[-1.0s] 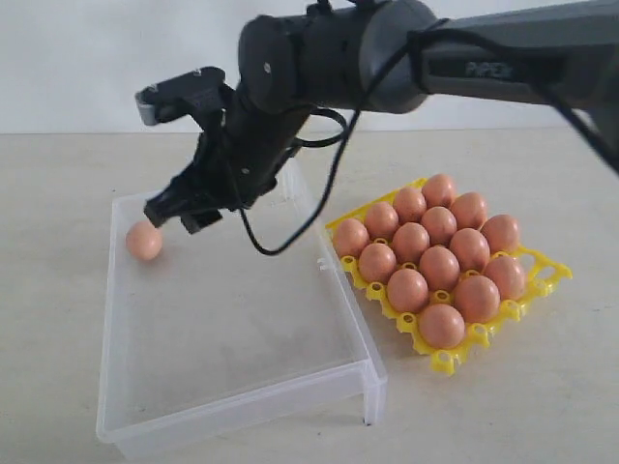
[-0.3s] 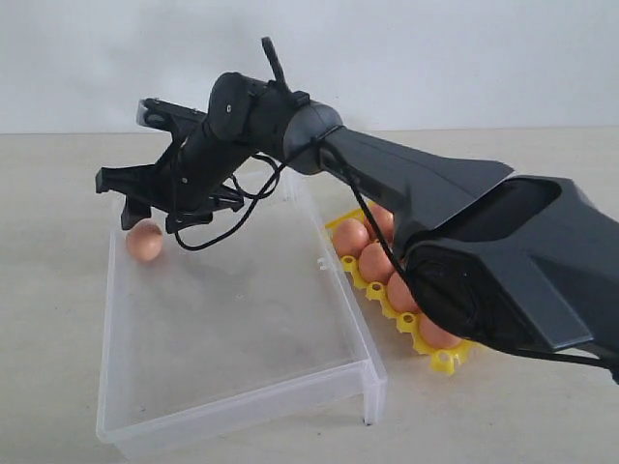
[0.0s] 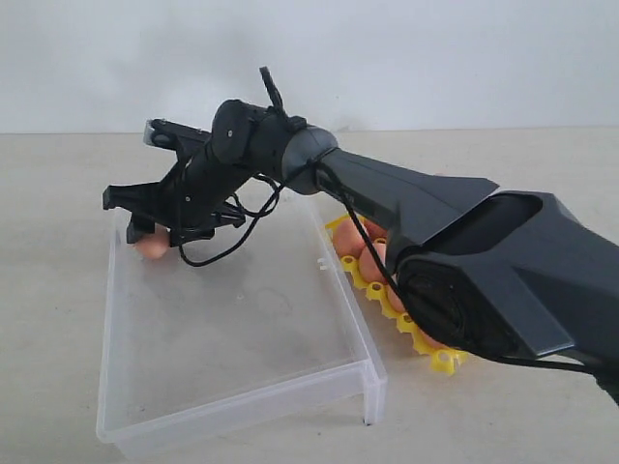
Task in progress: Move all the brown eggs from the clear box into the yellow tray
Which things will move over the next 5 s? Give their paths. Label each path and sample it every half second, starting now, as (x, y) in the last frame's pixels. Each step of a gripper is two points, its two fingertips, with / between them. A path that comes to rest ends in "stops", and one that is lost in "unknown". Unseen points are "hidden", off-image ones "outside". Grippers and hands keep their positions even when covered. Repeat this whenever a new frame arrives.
brown egg: (152, 241) (149, 240) (112, 169) (521, 104) (521, 205) (528, 225) (536, 238) (534, 251) (533, 257) stops
robot's right gripper: (132, 234)/(175, 239) (132, 241)/(171, 244) (90, 162)/(137, 145) (472, 98)/(523, 106) (518, 218)/(558, 206) (523, 257)/(550, 248) (528, 250)/(554, 234) (520, 248)/(549, 237) (513, 241)/(551, 230) (565, 130)/(565, 130) (529, 73)/(530, 73)

